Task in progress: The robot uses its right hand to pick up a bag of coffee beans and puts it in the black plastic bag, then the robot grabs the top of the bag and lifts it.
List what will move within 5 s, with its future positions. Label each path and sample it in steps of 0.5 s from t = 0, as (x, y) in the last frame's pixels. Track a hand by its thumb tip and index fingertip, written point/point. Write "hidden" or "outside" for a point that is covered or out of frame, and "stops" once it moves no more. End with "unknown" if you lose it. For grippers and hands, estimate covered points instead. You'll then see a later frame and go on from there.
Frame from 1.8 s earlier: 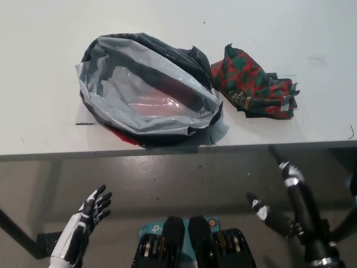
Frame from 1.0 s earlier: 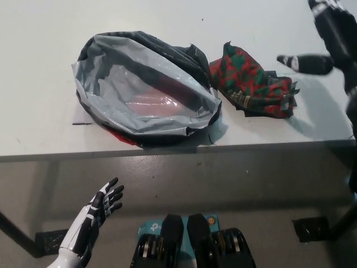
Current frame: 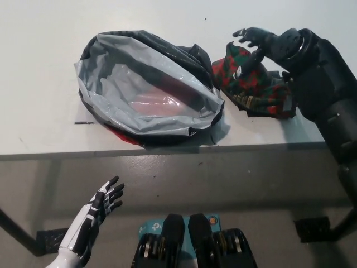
red and green coffee bean bag: (252, 85) (251, 85) (250, 85) (250, 86) (247, 89) (240, 91) (240, 89) (250, 86) (268, 73) (250, 35) (211, 1)
black plastic bag with grey lining: (150, 89) (148, 89) (148, 89) (148, 89) (147, 89) (142, 90) stops
left robot hand: (100, 192)/(118, 177) (100, 192)/(118, 176) (101, 192)/(119, 176) (105, 195)/(120, 177) (111, 197)/(121, 177) (117, 195)/(122, 173) (117, 192)/(123, 170) (115, 191)/(123, 171) (116, 193)/(122, 174) (117, 195)/(122, 176) (119, 197)/(123, 178)
right robot hand: (235, 77)/(233, 35) (250, 82)/(248, 36) (254, 83)/(252, 38) (247, 90)/(251, 51) (240, 101)/(253, 68) (232, 104)/(248, 75) (229, 94)/(251, 76) (241, 79)/(263, 74) (267, 59)/(279, 63) (249, 28)/(261, 30) (210, 0)/(223, 0)

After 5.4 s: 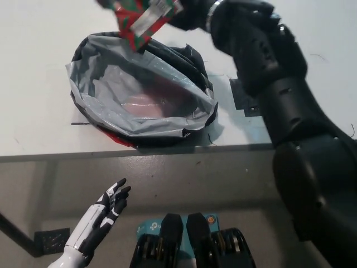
red and green coffee bean bag: (142, 3) (112, 56) (120, 72) (124, 91) stops
left robot hand: (124, 200)/(125, 180) (131, 200)/(129, 179) (133, 199)/(132, 178) (135, 195)/(136, 174) (138, 193)/(139, 171) (137, 190)/(139, 170) (136, 189)/(139, 170) (136, 189)/(139, 170) (135, 189)/(139, 170) (134, 187)/(140, 169) (134, 183)/(140, 165)
right robot hand: (146, 0)/(156, 0) (117, 42)/(129, 35) (121, 58)/(128, 36) (134, 54)/(127, 35) (137, 63)/(117, 30) (154, 79)/(129, 33) (177, 92)/(152, 40) (188, 104)/(166, 56) (194, 105)/(178, 63) (199, 94)/(190, 61) (196, 71)/(194, 48)

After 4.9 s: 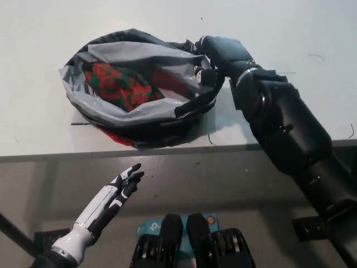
black plastic bag with grey lining: (141, 88) (142, 89) (139, 89) (137, 85) (138, 81) (144, 85) stops
left robot hand: (134, 183)/(140, 165) (134, 183)/(140, 165) (135, 184)/(139, 168) (137, 186)/(139, 169) (139, 187)/(139, 169) (140, 188)/(140, 169) (142, 189)/(141, 169) (143, 189)/(141, 169) (144, 190)/(142, 170) (144, 193)/(142, 172) (144, 194)/(142, 172)
right robot hand: (196, 70)/(195, 47) (197, 73)/(189, 52) (186, 73)/(181, 54) (189, 51)/(186, 36) (196, 21)/(198, 10) (190, 0)/(198, 0) outside outside (149, 56)/(147, 6) (174, 64)/(152, 10) (192, 61)/(175, 8)

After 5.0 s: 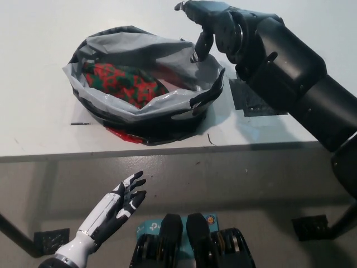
black plastic bag with grey lining: (144, 85) (145, 86) (144, 88) (141, 88) (136, 82) (129, 74) (116, 57) (118, 41) (110, 40) (114, 37) (126, 49)
left robot hand: (144, 194)/(142, 172) (146, 195)/(143, 171) (147, 194)/(143, 169) (148, 193)/(143, 167) (149, 194)/(143, 167) (150, 191)/(144, 165) (150, 191)/(144, 165) (150, 192)/(145, 165) (152, 193)/(146, 166) (155, 195)/(149, 166) (156, 194)/(150, 165)
right robot hand: (192, 61)/(175, 8) (200, 77)/(188, 29) (199, 92)/(193, 51) (195, 82)/(196, 54) (189, 47)/(191, 34) (175, 18)/(180, 15) (134, 0)/(144, 0) outside outside outside outside

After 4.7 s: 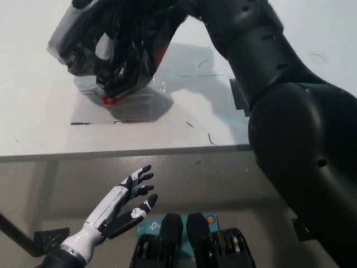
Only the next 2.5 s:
black plastic bag with grey lining: (115, 35) (134, 58) (149, 76) stops
left robot hand: (156, 195)/(150, 166) (157, 193)/(150, 164) (156, 191)/(151, 162) (154, 189)/(151, 158) (147, 178)/(151, 155) (137, 167)/(146, 150)
right robot hand: outside outside (193, 60)/(200, 22) outside (192, 20)/(220, 0) (212, 124)/(223, 72)

